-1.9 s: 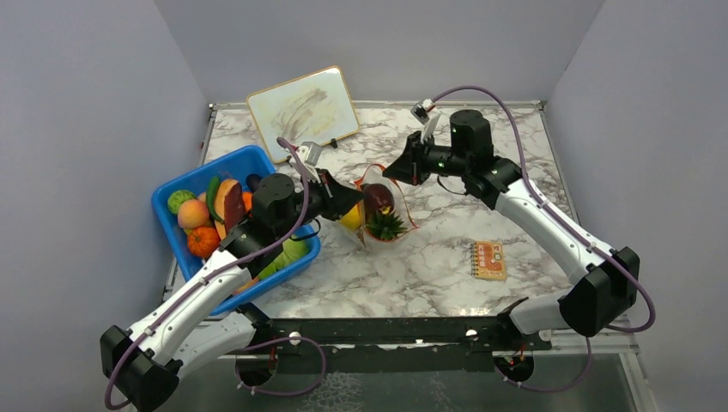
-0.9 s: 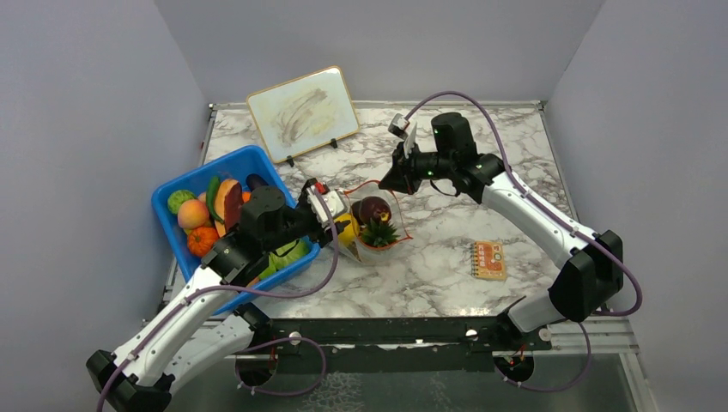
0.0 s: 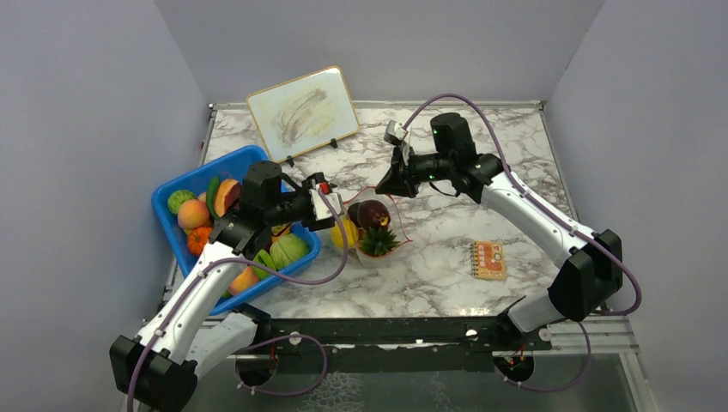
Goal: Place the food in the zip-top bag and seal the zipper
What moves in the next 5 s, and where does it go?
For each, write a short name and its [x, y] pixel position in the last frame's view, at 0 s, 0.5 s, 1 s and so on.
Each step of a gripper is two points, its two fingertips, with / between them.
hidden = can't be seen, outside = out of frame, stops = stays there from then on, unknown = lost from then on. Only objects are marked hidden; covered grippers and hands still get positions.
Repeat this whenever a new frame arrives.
clear zip-top bag with red zipper: [369, 225] [372, 225] [375, 230] [374, 234] stops
robot's left gripper: [338, 186]/[344, 211] [347, 208]/[348, 209] [351, 214]/[351, 216] [351, 215]/[351, 217] [348, 216]/[349, 218] [348, 216]/[348, 218] [343, 211]/[345, 221] [343, 216]/[343, 217] [343, 217]/[343, 217] [341, 214]/[341, 214] [332, 199]/[332, 200]
robot's right gripper: [375, 190]/[375, 189] [375, 188]/[376, 184] [365, 209]/[366, 195] [347, 224]/[346, 215] [338, 222]/[336, 211] [338, 218]/[337, 209] [338, 215]/[338, 210] [341, 212]/[341, 211] [343, 216]/[343, 209] [340, 213]/[340, 211] [352, 210]/[352, 208]

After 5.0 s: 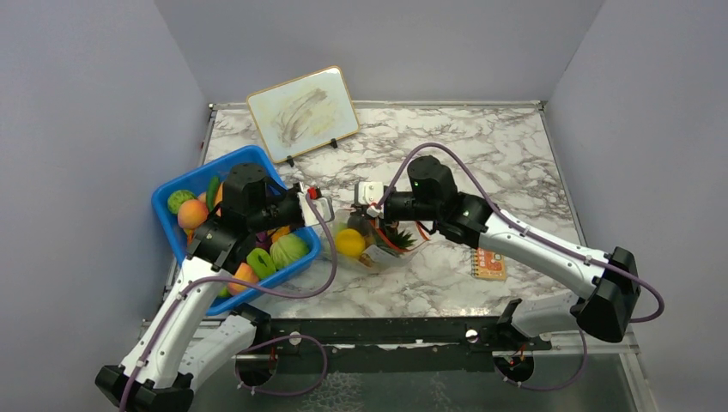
clear zip-top bag with red zipper: [374, 239] [375, 241] [380, 241] [379, 240] [379, 239] [382, 237] [386, 236] [392, 241] [386, 233] [383, 221] [374, 213]
yellow toy pepper: [349, 242] [351, 245] [354, 250] [351, 245] [349, 241] [355, 240] [360, 239] [367, 246] [358, 239] [358, 226] [348, 217]
toy pineapple: [390, 241] [391, 245] [394, 245] [391, 246] [391, 244] [392, 247] [393, 249] [400, 254] [392, 245] [390, 234] [382, 225]
dark red toy fruit: [364, 225] [365, 228] [369, 231] [370, 229] [366, 226] [371, 226] [376, 223] [382, 229] [373, 222] [374, 209] [364, 200]
robot's left gripper: [333, 200]/[333, 201] [339, 201]/[341, 218] [349, 206]/[350, 224] [351, 216]/[351, 216] [349, 211]/[349, 212] [348, 211]/[348, 212] [346, 208]/[346, 209] [350, 195]/[353, 224] [360, 213]/[360, 215] [350, 196]/[350, 196] [340, 188]/[340, 188]
robot's right gripper: [350, 210]/[350, 208] [359, 215]/[359, 213] [351, 221]/[351, 219] [353, 215]/[353, 213] [364, 213]/[364, 211] [378, 216]/[378, 214] [394, 215]/[395, 213] [384, 217]/[384, 215] [376, 216]/[376, 214] [385, 197]/[386, 195] [398, 194]/[399, 192]

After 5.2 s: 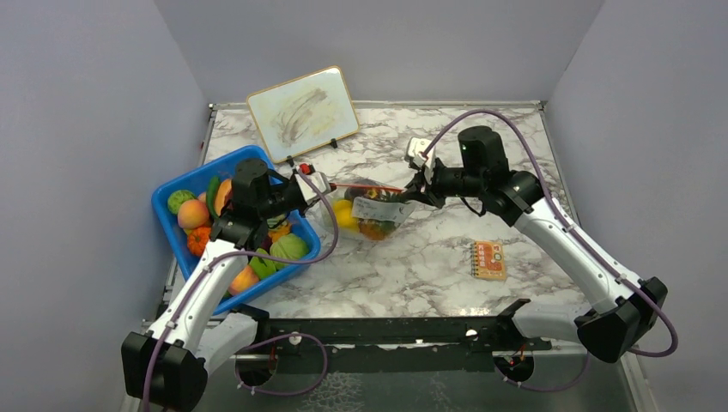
clear zip-top bag with red zipper: [371, 209] [366, 197] [370, 199] [376, 206] [394, 232] [401, 243] [394, 232] [395, 216] [397, 203] stops
yellow toy pepper: [345, 213] [341, 203] [344, 204] [350, 210] [372, 241] [379, 252] [374, 242] [380, 216] [387, 193] [384, 200] [384, 199]
toy pineapple: [379, 222] [375, 209] [378, 213] [386, 218] [410, 245] [417, 255] [409, 243] [411, 228] [414, 217] stops
dark red toy fruit: [361, 197] [357, 186] [359, 187] [366, 191] [385, 219] [391, 230] [386, 217] [395, 202] [405, 193] stops
green toy cabbage: hidden hidden hidden hidden hidden hidden [371, 249] [374, 234] [377, 219] [373, 225] [373, 225]
robot's left gripper: [335, 184]/[335, 185] [328, 175]/[329, 176] [333, 175]/[333, 175] [340, 180]/[340, 180] [359, 211]/[359, 211] [367, 227]/[367, 227] [364, 210]/[366, 213] [350, 167]/[376, 186] [319, 157]/[352, 172] [299, 161]/[335, 169] [300, 165]/[334, 174]
robot's right gripper: [404, 191]/[405, 189] [417, 185]/[417, 184] [419, 186]/[420, 185] [427, 186]/[428, 184] [445, 210]/[446, 209] [450, 217]/[451, 216] [439, 204]/[440, 203] [431, 187]/[448, 178] [431, 182]/[463, 171] [440, 181]/[471, 175] [447, 184]/[478, 179]

